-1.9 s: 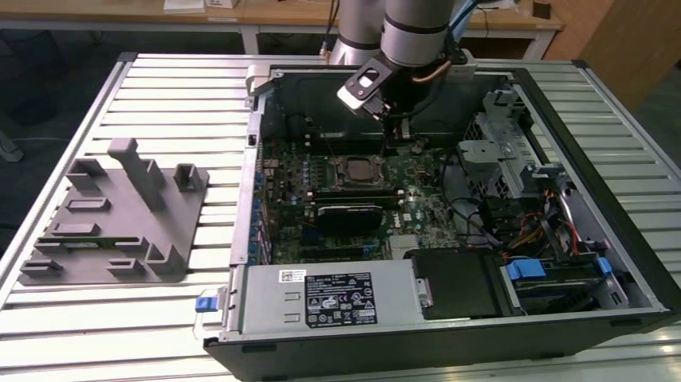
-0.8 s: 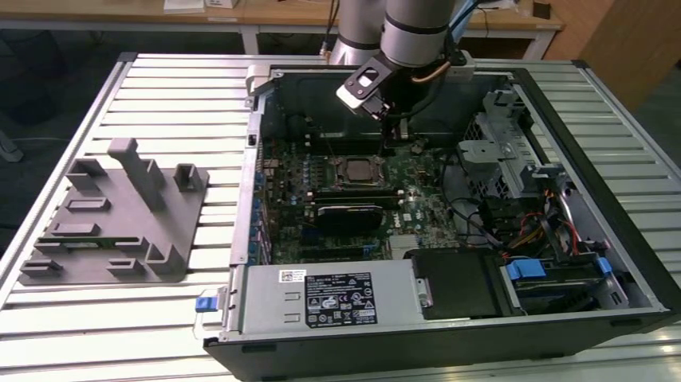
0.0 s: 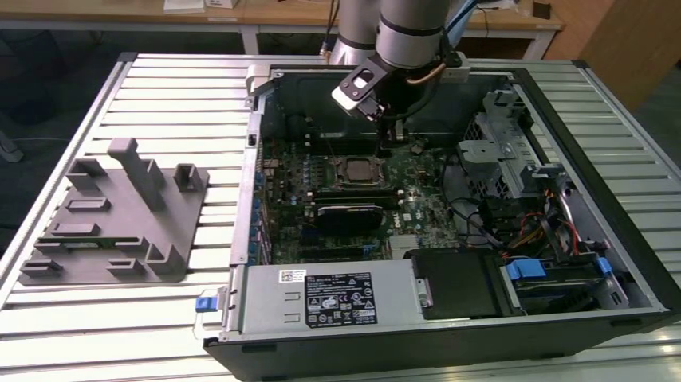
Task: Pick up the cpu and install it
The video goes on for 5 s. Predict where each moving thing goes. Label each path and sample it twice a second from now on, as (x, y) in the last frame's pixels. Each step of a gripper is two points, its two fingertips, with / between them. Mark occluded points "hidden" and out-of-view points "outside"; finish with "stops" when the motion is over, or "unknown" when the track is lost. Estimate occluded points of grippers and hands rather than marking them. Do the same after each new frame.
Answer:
gripper: (381, 155)/(381, 155) (374, 157)/(374, 157) (368, 158)/(368, 158) stops

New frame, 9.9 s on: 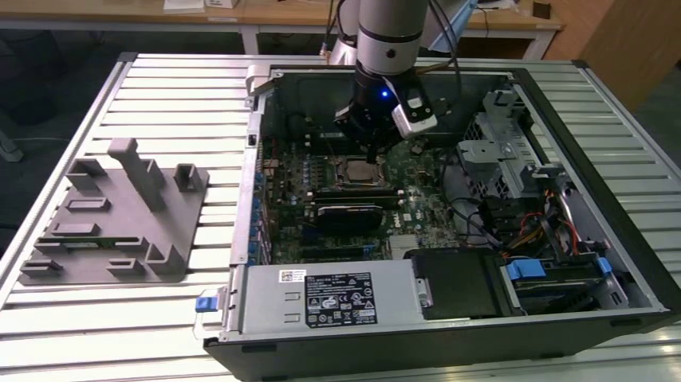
gripper: (370, 160)/(370, 160) (370, 160)/(370, 160) (370, 161)/(370, 161) (370, 162)/(370, 162) (368, 163)/(367, 163) (366, 166)/(366, 166) (362, 167)/(362, 167) (357, 168)/(357, 168) (352, 170)/(351, 170) (347, 171)/(347, 171) (345, 173)/(344, 173)

